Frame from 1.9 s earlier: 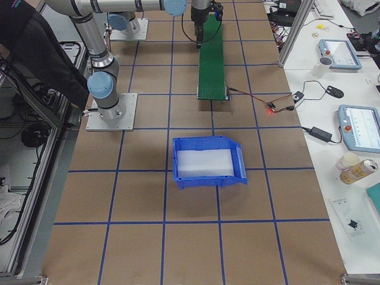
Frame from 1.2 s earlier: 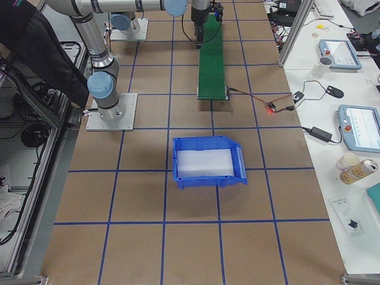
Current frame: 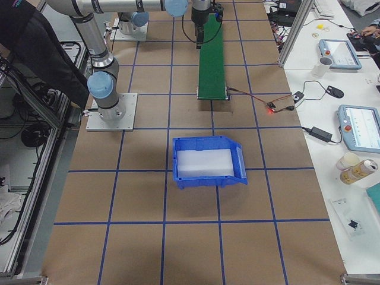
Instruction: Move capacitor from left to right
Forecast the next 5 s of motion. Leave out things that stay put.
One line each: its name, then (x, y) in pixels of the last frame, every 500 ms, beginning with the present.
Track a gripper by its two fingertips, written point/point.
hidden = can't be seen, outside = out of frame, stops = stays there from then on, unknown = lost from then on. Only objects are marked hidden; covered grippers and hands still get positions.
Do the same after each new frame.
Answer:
robot's left gripper: outside outside/(206, 0) outside/(202, 4) (193, 0)/(197, 6) outside/(196, 6) (193, 2)/(195, 5) outside (213, 5)/(213, 7) (214, 14)/(213, 16) (213, 19)/(212, 21) (208, 14)/(208, 19)

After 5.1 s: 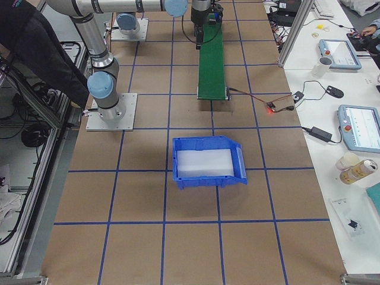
small dark capacitor: (212, 23) (212, 26) (212, 29) (213, 31) hidden hidden hidden hidden hidden hidden hidden
robot's left gripper: (208, 12)/(208, 18) outside/(203, 4) outside/(200, 4) stops
robot's right gripper: (197, 38)/(198, 49) (197, 38)/(198, 50) (197, 38)/(199, 50) (197, 38)/(199, 50) (197, 38)/(199, 50) (201, 45)/(203, 57) (211, 64)/(213, 76) (214, 72)/(216, 84) (215, 76)/(216, 88) stops

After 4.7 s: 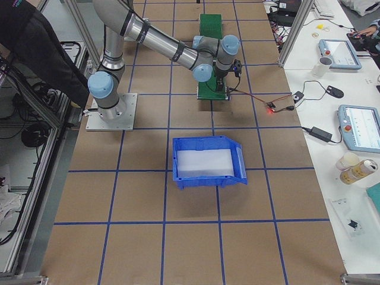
small dark capacitor: hidden hidden hidden (212, 77) (212, 82) (213, 87) (214, 90) (219, 89) (221, 101) (220, 122) (219, 142)
robot's right gripper: (216, 78)/(217, 91) (215, 78)/(215, 91) (216, 76)/(214, 90) (216, 76)/(215, 90) (216, 76)/(215, 90) (216, 78)/(214, 91) (214, 88)/(214, 94) (215, 89)/(215, 94) (226, 87)/(226, 92) (226, 103)/(228, 109) (215, 139)/(217, 146)

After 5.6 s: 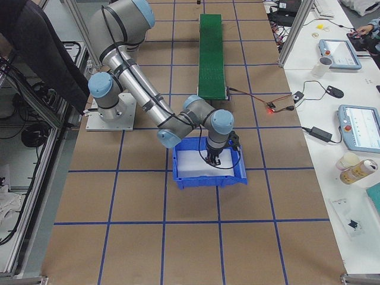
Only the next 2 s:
small dark capacitor: (214, 162) (215, 165) (216, 168) stops
robot's right gripper: (210, 158)/(211, 164) (210, 153)/(214, 167) (205, 130)/(209, 147) (206, 92)/(208, 108) (210, 48)/(210, 62)

